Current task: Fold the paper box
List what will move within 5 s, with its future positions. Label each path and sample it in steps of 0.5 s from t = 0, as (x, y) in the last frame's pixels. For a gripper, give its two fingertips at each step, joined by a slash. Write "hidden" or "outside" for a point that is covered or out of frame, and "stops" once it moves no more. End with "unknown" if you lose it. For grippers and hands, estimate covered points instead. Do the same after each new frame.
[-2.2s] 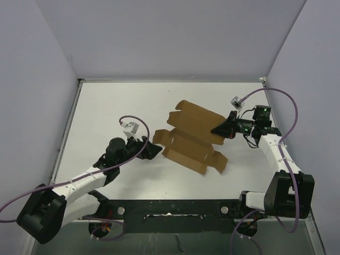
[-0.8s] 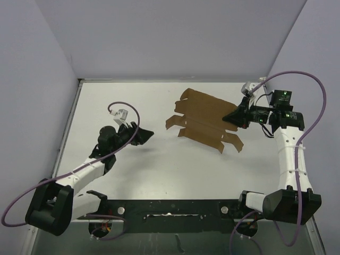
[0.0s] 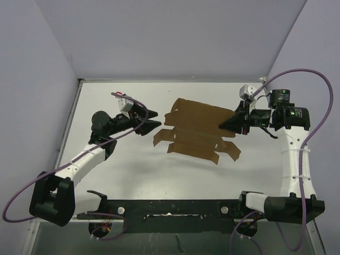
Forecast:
brown cardboard box: (198, 131) (197, 131) (196, 133) (198, 129) (198, 120) (198, 114) (199, 111) (200, 109) stops
robot's left gripper: (158, 114)/(161, 122) (171, 124)/(171, 135) (180, 128)/(180, 129) (164, 110)/(168, 125) (138, 128)/(146, 133) (144, 127)/(149, 132) (158, 127)/(162, 133) (148, 126)/(152, 134) (155, 123)/(157, 127) (161, 126)/(162, 132) (170, 128)/(170, 129)
robot's right gripper: (219, 125)/(219, 124) (219, 126)/(219, 125) (219, 126)/(219, 125) (221, 125)/(222, 124) (225, 117)/(225, 116) (228, 107)/(229, 106) stops

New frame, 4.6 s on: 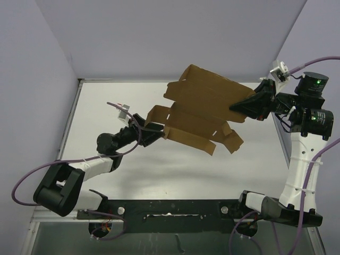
brown cardboard box: (200, 109) (201, 109) (200, 114) (198, 123) (201, 130) (218, 130) (230, 122) (206, 126) (200, 133) (198, 138) (195, 138)
robot's left gripper: (164, 126)/(164, 132) (170, 128)/(170, 129) (145, 132)/(148, 137) (135, 124)/(139, 127) (148, 129)/(152, 132) (154, 129)/(162, 131) (177, 121)/(187, 124) (158, 126)/(170, 133) (157, 135)/(167, 140) (162, 140)/(164, 140) (162, 141)/(163, 141)
robot's right gripper: (230, 106)/(230, 104) (230, 105)/(230, 104) (227, 112)/(227, 111) (224, 119)/(224, 118) (222, 123)/(222, 123) (239, 123)/(240, 123) (250, 120)/(251, 120) (228, 123)/(228, 122) (219, 130)/(219, 129) (217, 131)/(217, 131) (212, 132)/(213, 131)

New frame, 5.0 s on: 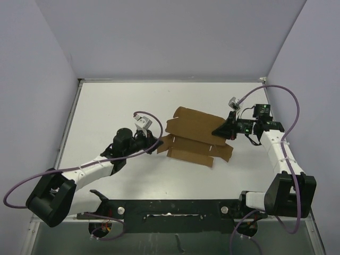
robot's left gripper: (162, 141)/(163, 141) (160, 150)/(160, 151) (161, 151)/(162, 152) (163, 152)/(163, 153) (164, 152)/(164, 153) (163, 158)/(164, 159) (157, 156)/(164, 164) (142, 144)/(147, 147) (154, 148)/(158, 153) (162, 149)/(166, 156) (165, 146)/(170, 153)
robot's right gripper: (212, 133)/(212, 132) (207, 138)/(208, 137) (207, 138)/(208, 137) (207, 139)/(207, 139) stops

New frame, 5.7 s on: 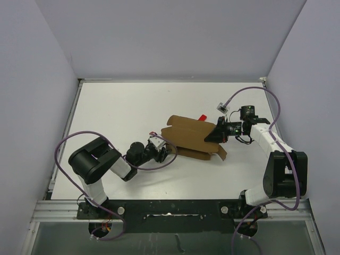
brown cardboard box: (192, 139) (192, 139) (192, 139) (192, 139) (192, 142) (191, 144) (190, 147) (190, 149) stops
robot's left gripper: (166, 143)/(171, 149) (168, 143)/(174, 149) (169, 143)/(173, 147) (170, 144)/(171, 144) (168, 144)/(169, 144) (164, 154)/(165, 155) (163, 155)/(166, 156) (164, 158)/(165, 159) (162, 157)/(165, 158) (162, 155)/(167, 157) (162, 157)/(164, 158)
robot's right gripper: (204, 140)/(205, 139) (204, 140)/(204, 139) (204, 140)/(204, 139) (203, 140)/(203, 139) (205, 133)/(205, 132) (203, 137)/(203, 137) (202, 138)/(203, 138) (201, 139)/(202, 138) (201, 139)/(201, 139) stops

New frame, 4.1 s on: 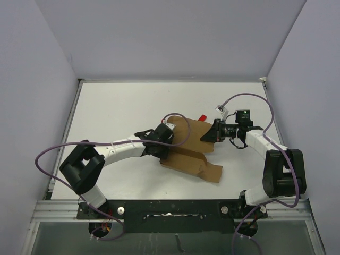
brown cardboard box: (190, 149) (189, 149) (188, 150) (188, 150) (188, 150) (204, 141) (221, 137) (233, 137) stops
robot's left gripper: (162, 155)/(167, 157) (162, 156)/(166, 157) (162, 158)/(163, 159) (161, 158)/(163, 158) (160, 154)/(165, 156) (153, 150)/(165, 153) (154, 145)/(166, 148) (180, 123)/(192, 127) (192, 119)/(202, 124) (192, 122)/(201, 127) (195, 122)/(199, 125)
robot's right gripper: (201, 139)/(201, 139) (199, 140)/(200, 140) (198, 141)/(198, 141) (198, 141)/(198, 140) (198, 140)/(199, 140) (211, 134)/(212, 133) (240, 131)/(241, 131) (249, 132)/(250, 132) stops

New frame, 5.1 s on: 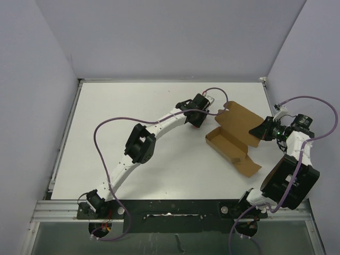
brown cardboard box: (235, 137) (224, 134) (203, 141) (193, 146) (189, 149) (189, 149) (189, 150) (188, 151) (188, 152) (185, 150) (180, 145)
small red block: (200, 121) hidden (151, 153) (149, 156) (147, 159) stops
robot's left gripper: (195, 122)/(199, 125) (178, 133)/(183, 135) (150, 153)/(155, 154) (142, 159)/(149, 160) (141, 155)/(157, 157) (151, 136)/(160, 138) (158, 121)/(167, 126) (168, 121)/(174, 128) (174, 135)/(175, 136) (173, 137)/(174, 138) (165, 135)/(166, 135)
robot's right gripper: (250, 132)/(251, 132) (241, 129)/(241, 129) (215, 132)/(216, 132) (203, 137)/(203, 136) (201, 139)/(201, 139) (201, 139)/(202, 138) (200, 141)/(200, 140) (199, 141)/(199, 140) (199, 141)/(199, 141) (200, 142)/(200, 139) (210, 138)/(214, 132)

